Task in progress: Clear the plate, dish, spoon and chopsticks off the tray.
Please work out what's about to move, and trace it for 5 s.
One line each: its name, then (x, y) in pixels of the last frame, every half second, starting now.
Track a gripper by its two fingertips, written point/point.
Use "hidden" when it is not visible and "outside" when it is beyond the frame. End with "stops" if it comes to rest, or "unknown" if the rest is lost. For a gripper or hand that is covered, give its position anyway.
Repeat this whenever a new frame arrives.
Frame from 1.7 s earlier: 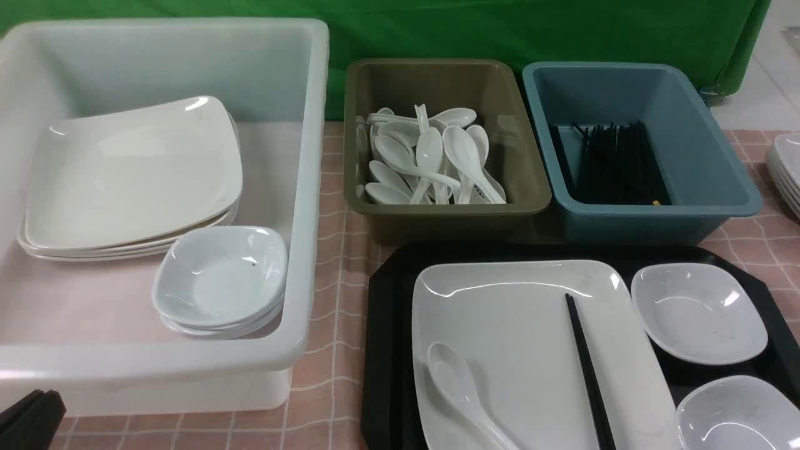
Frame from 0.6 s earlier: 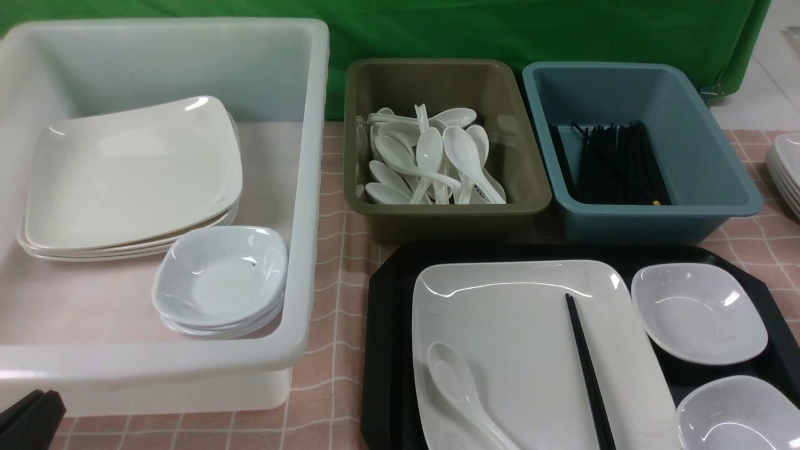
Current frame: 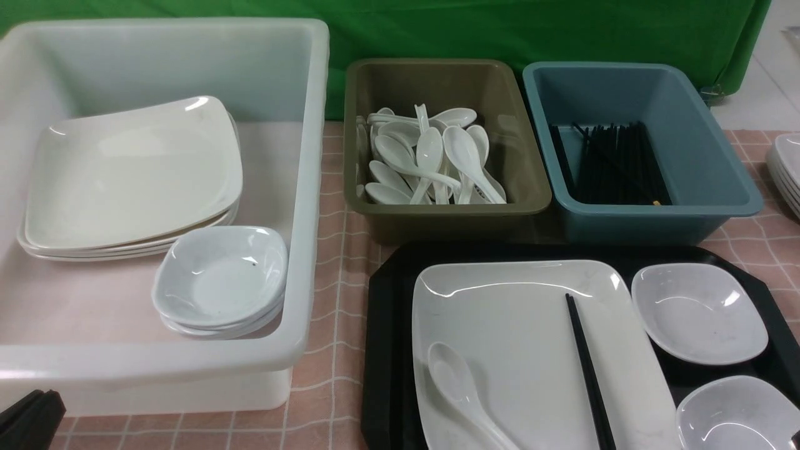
black chopsticks: (591, 379) (591, 379) (591, 379) (591, 379) (591, 379) (587, 376) (614, 216) (631, 127) (624, 155) (621, 165) (621, 165)
robot's left gripper: (48, 401)/(53, 402) (48, 401)/(53, 402) (48, 401)/(53, 402) (48, 401)/(53, 402) (48, 401)/(53, 402) (48, 401)/(53, 402) (48, 401)/(53, 402) (48, 401)/(53, 402) (48, 401)/(53, 402) (48, 401)/(53, 402) (28, 395)/(33, 397)
robot's right gripper: outside outside outside (622, 433)/(650, 426) (573, 433)/(619, 423) (588, 432)/(603, 428) (607, 325)/(624, 321) (660, 37)/(675, 39) (606, 130)/(639, 134) (747, 210)/(751, 210) outside

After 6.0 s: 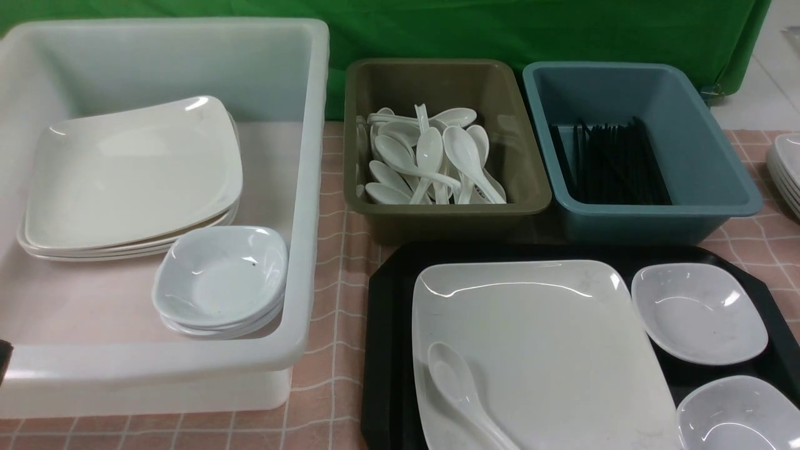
white soup spoon: (469, 397) (469, 397) (469, 397) (469, 397) (469, 397) (471, 397) (481, 396) (489, 394) (495, 272) (457, 209) (412, 162)
robot's left gripper: outside outside (229, 261)/(233, 260) (421, 407)/(428, 408) (443, 430)/(492, 427) (473, 407)/(525, 396) (460, 372)/(508, 370) (482, 360)/(505, 358) (477, 242)/(484, 241) (428, 57)/(434, 56) (401, 96)/(440, 97)

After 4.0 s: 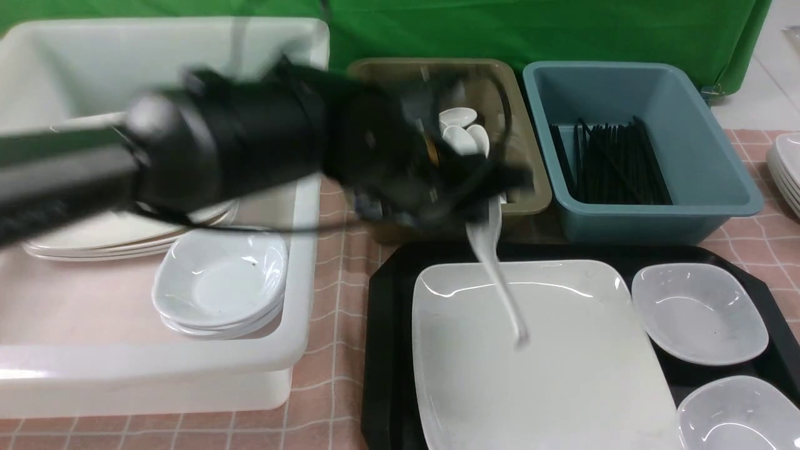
white soup spoon: (495, 260) (455, 206) (408, 161) (399, 159) (399, 159) (399, 159) (399, 159) (399, 159) (399, 159) (399, 159) hidden
small white dish: (744, 427) (744, 427) (744, 427) (744, 427) (744, 427) (745, 426) (771, 398) (702, 295) (396, 209) (194, 218) (210, 248)
robot's left gripper: (476, 219)/(483, 218) (427, 62)/(433, 62) (398, 96)/(440, 96) (329, 57)/(332, 58) (236, 249)/(237, 249) (171, 310)/(173, 311) (172, 311)/(174, 312) (71, 215)/(73, 216) outside outside outside
robot's right gripper: outside outside outside outside outside outside outside (746, 303)/(755, 298) (296, 198)/(302, 189) (219, 266)/(222, 254) (217, 273)/(228, 226)

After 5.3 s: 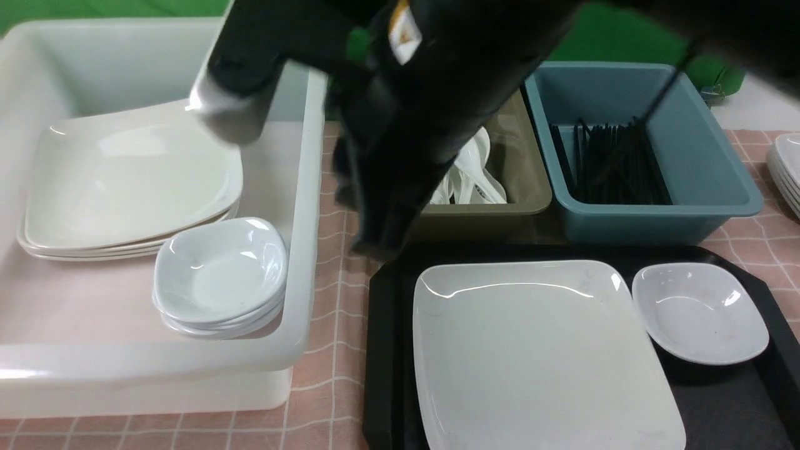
small white dish: (699, 312) (699, 312) (699, 312) (699, 308) (702, 277) (519, 228) (217, 183) (208, 252) (218, 262) (218, 262) hidden
robot's left gripper: outside (34, 160)/(37, 160) (101, 162)/(103, 161) (108, 158)/(110, 157) (109, 159)/(111, 158) (80, 105)/(82, 105) outside outside outside (36, 63)/(38, 62) (340, 355)/(347, 356)
robot's right gripper: (350, 190)/(355, 171) (769, 234)/(771, 231) (707, 378)/(737, 335) (700, 388)/(708, 340) (694, 341)/(696, 334) (487, 175)/(492, 166) (202, 229)/(205, 220) (207, 289)/(214, 257) (261, 245)/(273, 191) (685, 34)/(688, 30) outside

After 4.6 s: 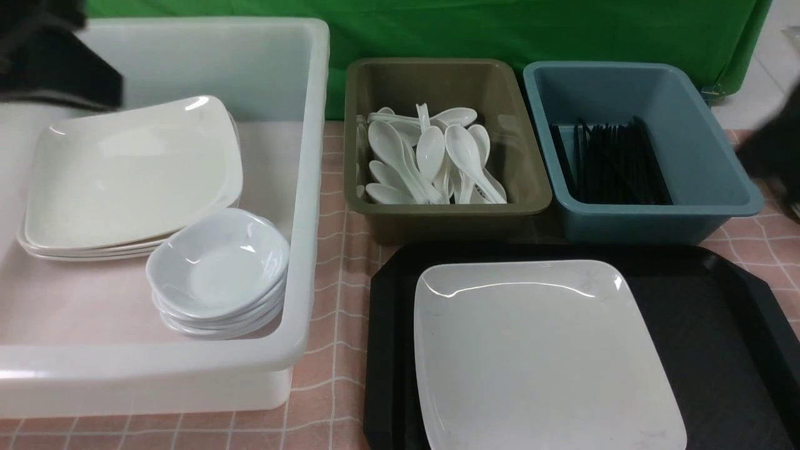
large white square plate: (540, 363) (540, 363) (546, 359) (555, 353) (566, 348) (579, 344) (594, 339) (609, 321) (477, 223) (140, 31) (126, 90)
robot's left gripper: (112, 91)/(114, 91) (395, 429)/(416, 430) outside outside (448, 404)/(496, 407) (469, 395)/(510, 387) (492, 392)/(499, 389) (514, 333)/(518, 331) (420, 172)/(423, 170) outside outside
robot's right gripper: (752, 150)/(756, 148) outside outside outside outside outside outside outside outside outside outside

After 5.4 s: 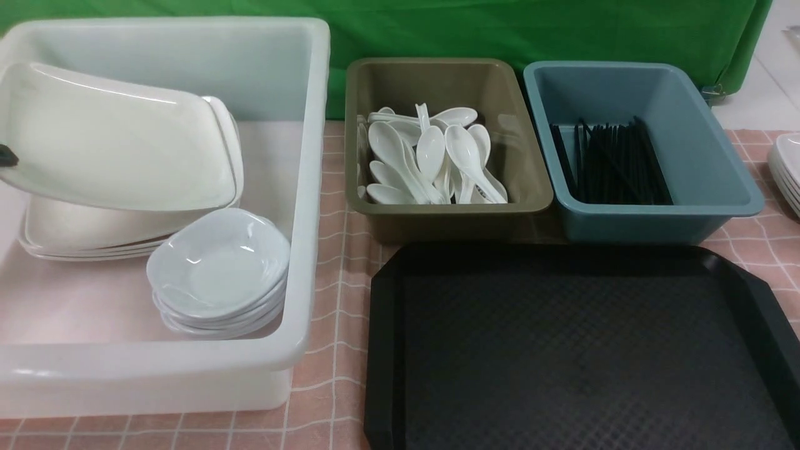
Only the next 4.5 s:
large white square plate: (115, 138) (125, 173) (131, 171) stops
robot's left gripper: (6, 158)/(8, 155) outside/(6, 162) (37, 124)/(40, 122) (218, 108)/(218, 108) (244, 117)/(244, 117) (243, 117)/(244, 117) (241, 134)/(242, 134) (222, 173)/(223, 173) (159, 317)/(160, 317) (146, 348)/(148, 348)

